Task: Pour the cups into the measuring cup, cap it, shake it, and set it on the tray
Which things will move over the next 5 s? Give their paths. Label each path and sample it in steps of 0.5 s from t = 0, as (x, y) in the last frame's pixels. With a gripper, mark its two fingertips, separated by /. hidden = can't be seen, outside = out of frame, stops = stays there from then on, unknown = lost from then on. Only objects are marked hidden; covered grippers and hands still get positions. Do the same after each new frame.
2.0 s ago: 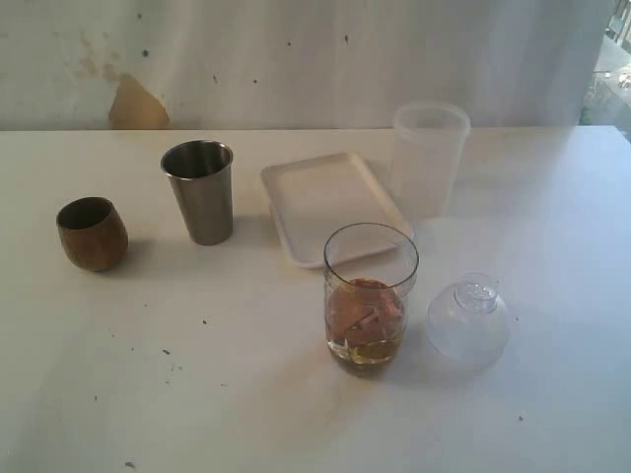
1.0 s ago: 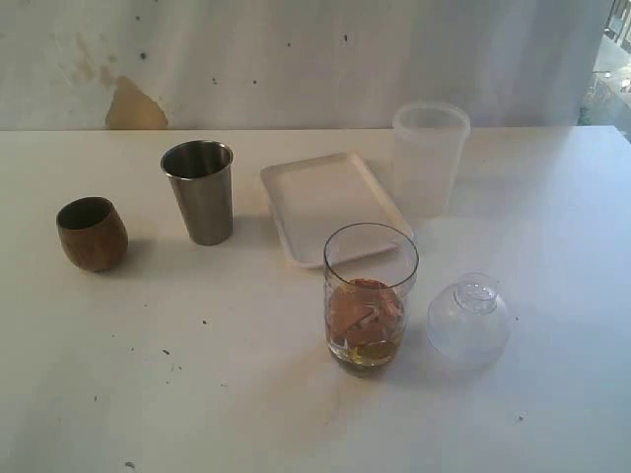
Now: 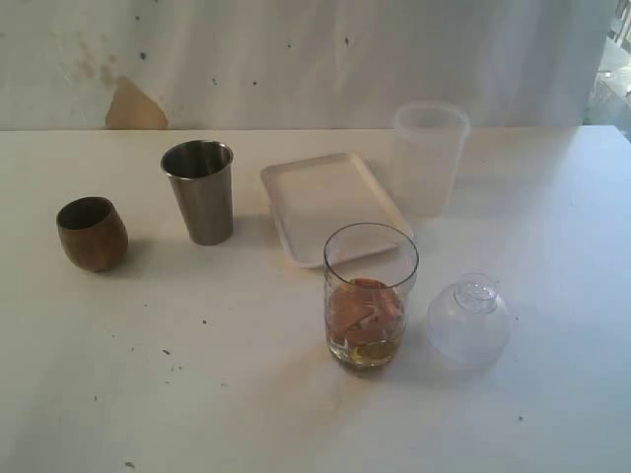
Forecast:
robot's right gripper: outside outside (628, 239)/outside (602, 243)/outside (602, 244)/outside (601, 245)/outside (602, 245)/outside (603, 230)/outside (546, 209)/(620, 226) (543, 221)/(614, 228) (453, 275)/(512, 271)

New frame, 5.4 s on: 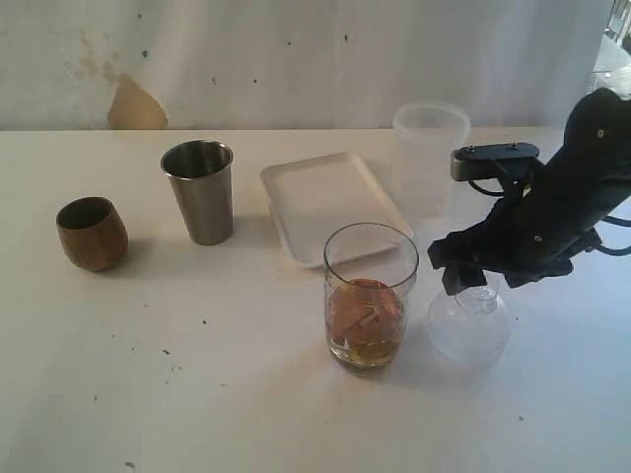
clear domed shaker lid: (469, 319) (476, 324) (493, 221) (451, 171) (380, 212) (382, 232) (400, 243) (379, 250) (376, 245) stops
robot's right gripper: (446, 285)/(502, 279) (464, 299)/(504, 294) (496, 211)/(539, 206) (434, 134)/(480, 133) (368, 191)/(415, 184) (371, 193)/(418, 186) (391, 215)/(439, 207) (370, 221)/(416, 214) (365, 215)/(411, 209) (359, 209)/(408, 201) (350, 191)/(411, 182)

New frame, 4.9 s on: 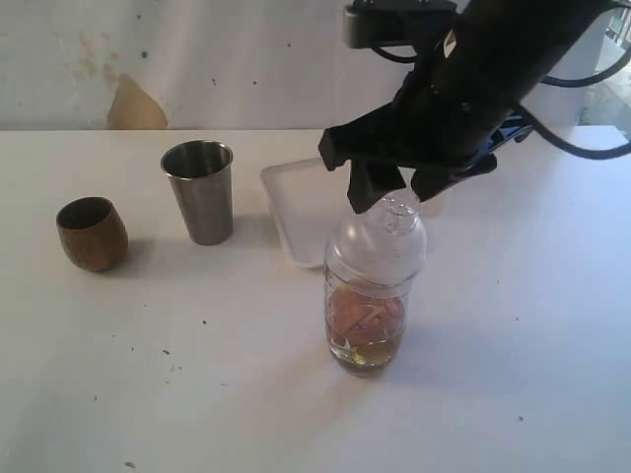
robot's right gripper: (352, 203)/(412, 193) (351, 120)/(415, 114) (407, 14)/(460, 6) (456, 75)/(456, 75) (425, 168)/(425, 168) (391, 188)/(391, 188) (403, 193)/(403, 193) (370, 160)/(370, 160) (378, 203)/(378, 203) (376, 194)/(376, 194) (377, 191)/(377, 191)

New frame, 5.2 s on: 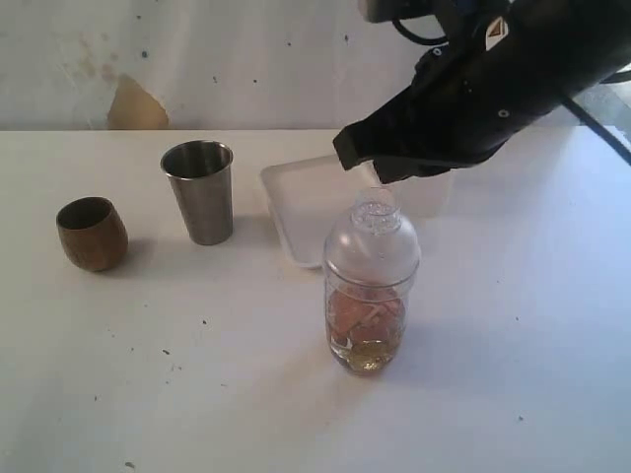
robot's right gripper: (380, 173)/(381, 173) (382, 184)/(382, 183) (378, 178)/(378, 178) (380, 176)/(380, 176) (380, 146)/(380, 146) (378, 154)/(379, 154) (380, 130)/(465, 97) (393, 138)/(497, 106) (366, 267)/(461, 217) (376, 314)/(467, 260) (356, 331)/(440, 279)

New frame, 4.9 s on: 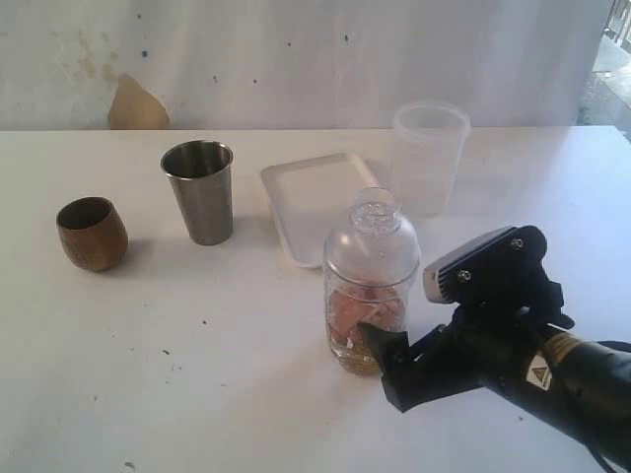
clear measuring shaker cup: (369, 300) (369, 300) (369, 300) (369, 300) (368, 300) (377, 293) (378, 269) (372, 242) (415, 215) (497, 156) (554, 113)
clear domed shaker lid: (372, 246) (372, 246) (372, 246) (372, 246) (371, 246) (378, 236) (375, 203) (371, 163) (423, 127) (514, 59) (563, 18)
robot's right gripper: (364, 332)/(449, 283) (336, 333)/(416, 281) (313, 317)/(391, 270) (310, 305)/(390, 266) (317, 292)/(385, 260) (320, 290)/(388, 259) (319, 222)/(393, 197) (315, 207)/(391, 177) (359, 182)/(435, 158) (429, 128)/(511, 112) (535, 44)/(625, 29)

